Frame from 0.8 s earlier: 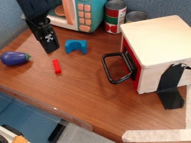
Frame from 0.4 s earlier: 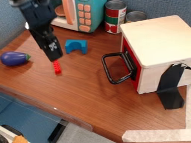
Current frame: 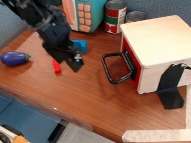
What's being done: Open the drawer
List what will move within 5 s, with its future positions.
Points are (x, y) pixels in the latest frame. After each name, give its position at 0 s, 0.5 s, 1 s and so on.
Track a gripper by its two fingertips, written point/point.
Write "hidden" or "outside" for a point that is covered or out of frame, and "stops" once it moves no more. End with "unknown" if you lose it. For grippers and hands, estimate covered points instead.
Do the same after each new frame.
wooden drawer with red front and black handle: (150, 60) (150, 60) (150, 60) (149, 60) (147, 60) (144, 61) (130, 63) (119, 66) (115, 67) (113, 68) (111, 68)
black robot gripper: (60, 62)/(78, 70) (73, 66)/(92, 70) (85, 70)/(107, 69) (93, 73)/(111, 70) (97, 76)/(108, 73) (96, 77)/(103, 75) (83, 73)/(89, 71) (73, 72)/(79, 70) (66, 72)/(77, 68) (60, 71)/(77, 65) (56, 71)/(77, 63)

